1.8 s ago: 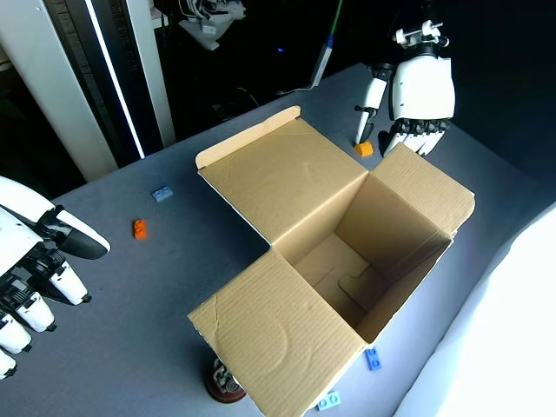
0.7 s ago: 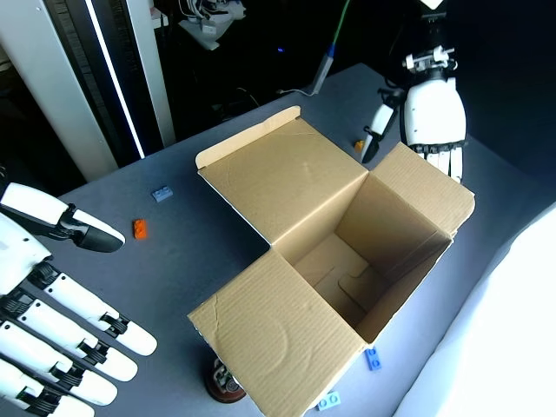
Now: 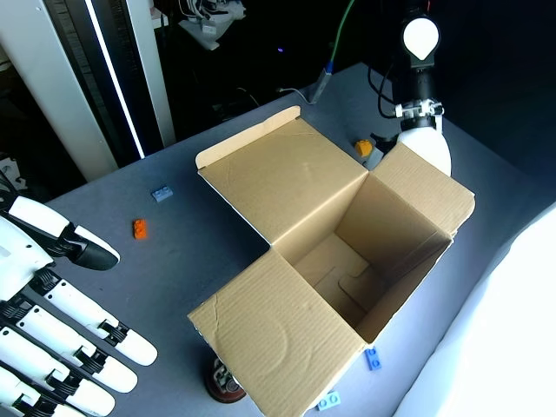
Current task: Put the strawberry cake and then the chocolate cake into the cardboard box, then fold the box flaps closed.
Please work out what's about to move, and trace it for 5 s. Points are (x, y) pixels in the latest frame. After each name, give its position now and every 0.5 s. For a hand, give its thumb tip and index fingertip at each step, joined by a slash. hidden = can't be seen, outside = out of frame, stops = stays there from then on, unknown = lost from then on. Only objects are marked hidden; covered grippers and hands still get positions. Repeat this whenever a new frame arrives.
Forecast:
strawberry cake: hidden hidden hidden hidden hidden hidden (442, 164) (467, 159) (491, 148) (473, 140) (444, 132)
left robot hand: (116, 260)/(153, 359) (103, 271)/(153, 359) (102, 273)/(153, 359) (102, 273)/(154, 359) (103, 273)/(155, 359) (101, 275)/(152, 360) (104, 274)/(154, 360) (103, 275)/(152, 362) stops
right robot hand: (366, 182)/(402, 222) (370, 190)/(400, 228) (375, 194)/(396, 224) (375, 194)/(393, 222) (375, 194)/(389, 219) (398, 184)/(417, 208) (416, 172)/(441, 196) (436, 172)/(465, 191) (455, 164)/(488, 182) (437, 157)/(467, 175) (410, 151)/(434, 168)

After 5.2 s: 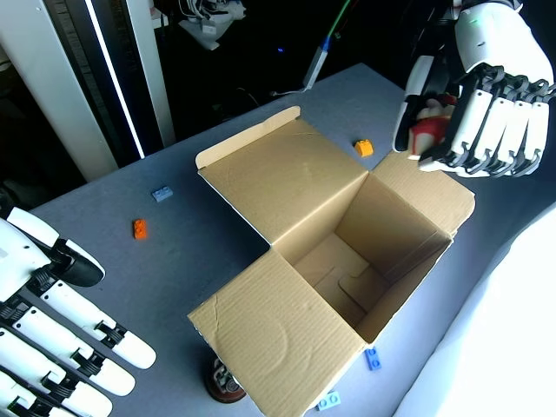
strawberry cake: (433, 129) (420, 152) (409, 164) (391, 180) (380, 204) (365, 244) (348, 287) (333, 304) stops
left robot hand: (101, 277)/(152, 362) (101, 278)/(153, 362) (102, 278)/(154, 362) (103, 277)/(153, 362) (105, 276)/(155, 360) (108, 274)/(159, 357) (109, 274)/(160, 356) (100, 281)/(159, 358) (100, 289)/(140, 396) (128, 299)/(172, 409) (164, 311)/(217, 412)
right robot hand: (399, 149)/(421, 166) (394, 170)/(408, 191) (371, 177)/(375, 205) (354, 191)/(352, 220) (347, 206)/(346, 238) (339, 212)/(343, 262) (332, 210)/(341, 271) (353, 195)/(405, 263) (398, 178)/(505, 245) (410, 167)/(517, 228) (412, 157)/(505, 211)

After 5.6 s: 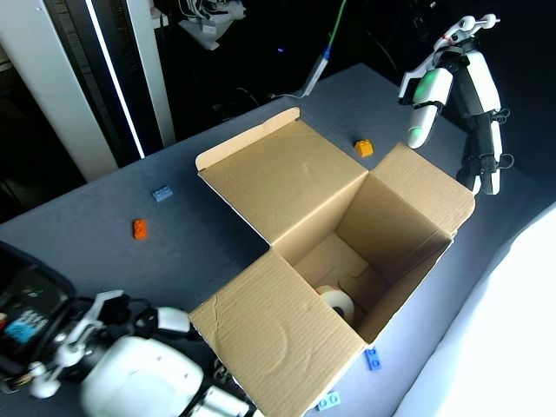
chocolate cake: (227, 379) (226, 378) (224, 373) (215, 362) (193, 358) (171, 354) (178, 333) (237, 293) (283, 273) hidden hidden
left robot hand: (207, 325)/(271, 415) (218, 321)/(277, 414) (219, 327)/(264, 399) (214, 329)/(246, 382) (196, 325)/(227, 378) (178, 320)/(208, 374) (185, 302)/(221, 355) (238, 268)/(294, 320) (310, 235)/(377, 280) (365, 212)/(420, 242) (373, 213)/(424, 242)
right robot hand: (414, 145)/(491, 192) (415, 139)/(483, 187) (413, 135)/(477, 186) (411, 134)/(473, 186) (405, 133)/(465, 186) (400, 132)/(458, 186) (394, 130)/(450, 184) (387, 128)/(443, 180) stops

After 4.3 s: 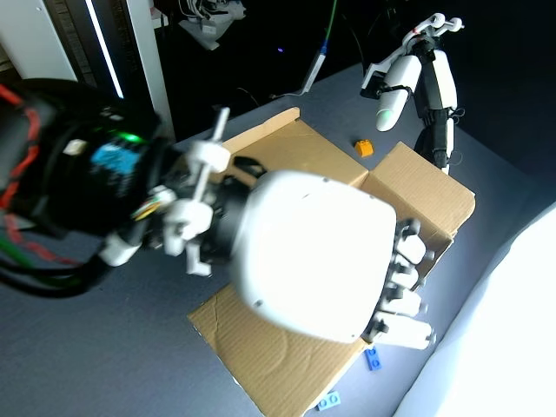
left robot hand: (361, 213)/(419, 245) (370, 211)/(423, 239) (375, 213)/(429, 246) (371, 202)/(443, 250) (367, 190)/(458, 254) (357, 185)/(455, 257) (354, 176)/(467, 258) (316, 235)/(445, 361) (211, 332)/(287, 415) (181, 305)/(248, 396) (162, 285)/(222, 370)
right robot hand: (383, 129)/(440, 178) (386, 130)/(442, 179) (385, 130)/(443, 178) (380, 126)/(440, 175) (375, 123)/(437, 173) (372, 116)/(438, 178) (372, 111)/(442, 184) (354, 96)/(412, 183) (330, 96)/(388, 185) (305, 119)/(355, 202) (292, 140)/(335, 216)

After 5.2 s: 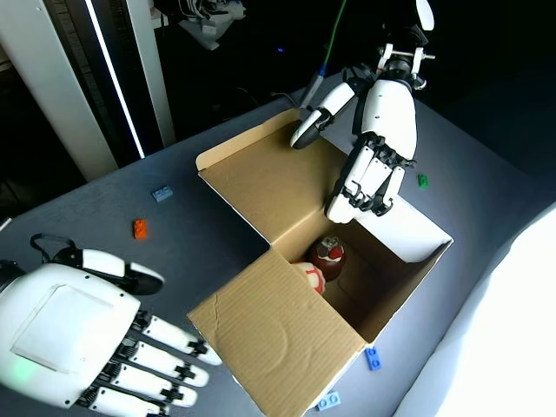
cardboard box: (326, 258) (326, 258) (326, 258) (326, 258) (326, 254) (328, 243) (331, 238) stops
left robot hand: (162, 282)/(220, 360) (153, 291)/(213, 357) (175, 306)/(237, 370) (196, 299)/(266, 392) (221, 290)/(302, 401) (255, 285)/(355, 374) (278, 261)/(393, 336) (290, 251)/(398, 311) (301, 242)/(399, 288) (312, 235)/(413, 278) (301, 254)/(428, 321)
right robot hand: (294, 146)/(334, 219) (293, 143)/(335, 219) (311, 124)/(364, 214) (345, 113)/(398, 197) (369, 107)/(420, 183) (368, 109)/(410, 178) (365, 103)/(403, 170) (358, 96)/(395, 164) (351, 89)/(387, 157) (354, 87)/(386, 155) (342, 79)/(359, 149)

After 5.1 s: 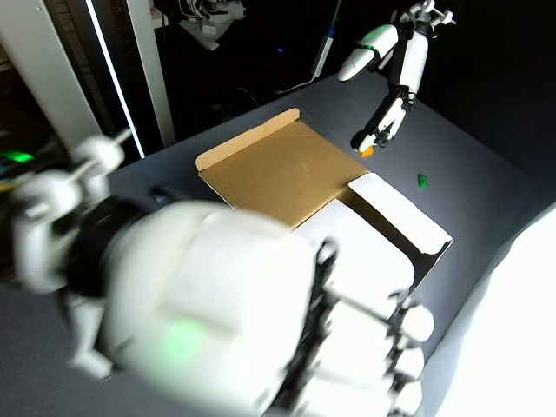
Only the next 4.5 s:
cardboard box: (331, 236) (331, 236) (331, 235) (332, 228) (335, 223) (344, 228) (355, 245) (358, 257) (356, 261) (354, 265)
left robot hand: (300, 256)/(429, 325) (172, 293)/(244, 382) (108, 298)/(151, 410) (109, 299)/(154, 409) (111, 297)/(156, 409) (113, 295)/(159, 407) (113, 295)/(160, 406) (114, 294)/(161, 405) (115, 291)/(162, 402) (117, 289)/(164, 399)
right robot hand: (341, 78)/(356, 149) (304, 68)/(318, 136) (293, 57)/(306, 130) (294, 46)/(318, 126) (314, 36)/(339, 127) (337, 30)/(354, 130) (343, 35)/(351, 141) (346, 57)/(353, 170) (349, 88)/(362, 199) (352, 119)/(370, 227)

